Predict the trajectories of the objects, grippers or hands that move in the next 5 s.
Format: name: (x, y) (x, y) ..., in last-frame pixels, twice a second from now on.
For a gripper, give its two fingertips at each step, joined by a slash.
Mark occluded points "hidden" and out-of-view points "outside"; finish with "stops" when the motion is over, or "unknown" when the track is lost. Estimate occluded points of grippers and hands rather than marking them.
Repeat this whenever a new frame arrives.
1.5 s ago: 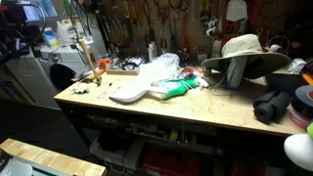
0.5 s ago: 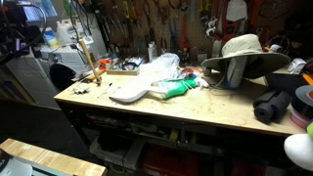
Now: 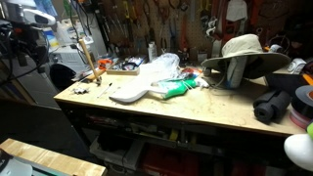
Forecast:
gripper: (43, 73)/(26, 67) (61, 84)/(52, 74) (65, 85)/(55, 76) (65, 85)/(55, 76) (67, 85)/(63, 74) (71, 89)/(71, 79) (71, 97)/(72, 87) (71, 96)/(74, 87) (74, 94)/(78, 84) (78, 95)/(80, 89) (80, 94)/(82, 90)

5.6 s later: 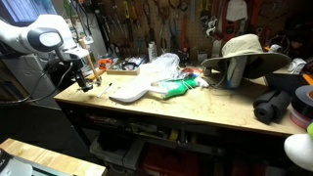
small black and silver part: (87, 88) (94, 78) (95, 75) (95, 55) (103, 48) (110, 52) (114, 53) (116, 58) (116, 63) (115, 66) (116, 66)
gripper: (87, 91)/(86, 88) (96, 76)/(93, 74) (96, 75)/(93, 72) (99, 59)/(96, 57) (102, 51)/(101, 49) (109, 56)/(108, 53) (112, 58)/(111, 55) (115, 62)/(115, 58) (114, 68)/(115, 64) stops

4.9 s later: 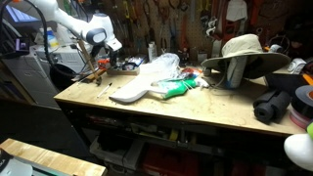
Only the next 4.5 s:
gripper: (116, 68)/(116, 65) (116, 68)/(116, 65) (117, 67)/(118, 64) (117, 69)/(118, 64) (118, 64)/(118, 56) (122, 60)/(118, 53) (126, 61)/(118, 56) (118, 65)/(107, 61) (94, 66)/(83, 64) (73, 66)/(62, 64)

